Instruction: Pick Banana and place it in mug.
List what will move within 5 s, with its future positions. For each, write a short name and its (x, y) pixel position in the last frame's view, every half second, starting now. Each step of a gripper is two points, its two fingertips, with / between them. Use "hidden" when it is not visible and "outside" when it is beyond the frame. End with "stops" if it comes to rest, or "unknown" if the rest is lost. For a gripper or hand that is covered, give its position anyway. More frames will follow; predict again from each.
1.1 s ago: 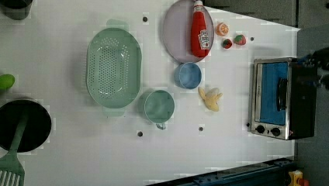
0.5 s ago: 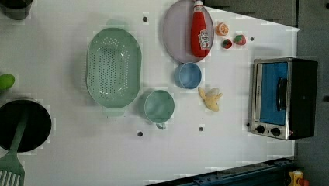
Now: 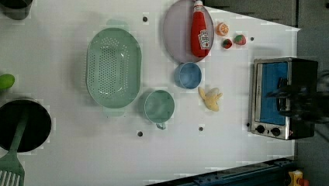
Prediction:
peeled toy banana: (211, 99) (211, 99) (211, 99) (220, 97) (232, 94) (244, 92) (260, 92) (255, 97) (192, 113) (178, 101) (165, 105)
black robot gripper: (266, 95)/(280, 113) (228, 102)/(244, 109) (210, 103)/(226, 105) (215, 103)/(229, 105) (226, 103)/(237, 105) (237, 104)/(246, 105) (251, 106)/(260, 108) (246, 114)/(254, 115) (183, 131)/(190, 132) (169, 116)/(176, 117) (160, 111)/(172, 116)

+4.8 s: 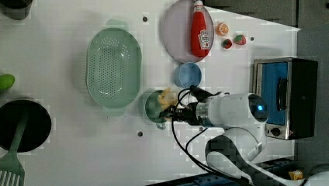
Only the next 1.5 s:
peeled toy banana: (168, 102) (160, 108) stops
black robot gripper: (159, 115)/(166, 116) (164, 106)/(183, 116) (207, 94)/(226, 109) (282, 105)/(298, 127)

